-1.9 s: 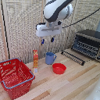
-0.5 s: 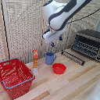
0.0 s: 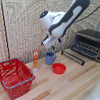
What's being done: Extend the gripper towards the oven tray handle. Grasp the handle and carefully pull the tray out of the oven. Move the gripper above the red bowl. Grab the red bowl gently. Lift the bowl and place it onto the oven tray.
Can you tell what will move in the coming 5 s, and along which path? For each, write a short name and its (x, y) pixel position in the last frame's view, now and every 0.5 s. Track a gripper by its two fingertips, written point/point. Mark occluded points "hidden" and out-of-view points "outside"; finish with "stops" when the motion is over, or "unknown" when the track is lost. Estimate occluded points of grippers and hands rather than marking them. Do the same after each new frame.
dark metal oven tray: (89, 45) (89, 45) (89, 45) (89, 45) (89, 45) (89, 45) (89, 45) (89, 45) (89, 45) (89, 45) (87, 46)
gripper: (60, 42)/(55, 48) (63, 42)/(58, 49) (72, 42)/(67, 49) (81, 41)/(76, 48) (88, 41)/(82, 47) (93, 43)/(87, 48) (92, 44)/(87, 50) (92, 46)/(86, 51) (91, 47)/(89, 49) (90, 47)/(89, 48) (84, 49)/(83, 50)

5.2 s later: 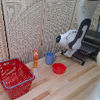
gripper: (81, 50)/(81, 51) (79, 50)/(78, 52) (79, 44)/(75, 49) (81, 39)/(75, 45) (82, 39)/(74, 44) (80, 41)/(72, 45) (76, 44)/(67, 48) (72, 52)/(63, 55) (69, 63)/(60, 65) (68, 67)/(59, 69) (67, 68)/(59, 70)

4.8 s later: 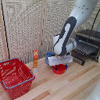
red bowl: (59, 69) (57, 69) (56, 68) (54, 67) (53, 59) (52, 48) (56, 40) (62, 35) (69, 36) (76, 37) (80, 41)
gripper: (68, 68)/(59, 70) (67, 68)/(59, 70) (64, 68)/(61, 69) (61, 66)/(61, 66) (61, 57)/(61, 57) (59, 46)/(59, 46) (62, 37)/(61, 37) (69, 34)/(69, 34) (78, 35)/(77, 35) (84, 37)/(84, 37) (88, 41)/(88, 41)

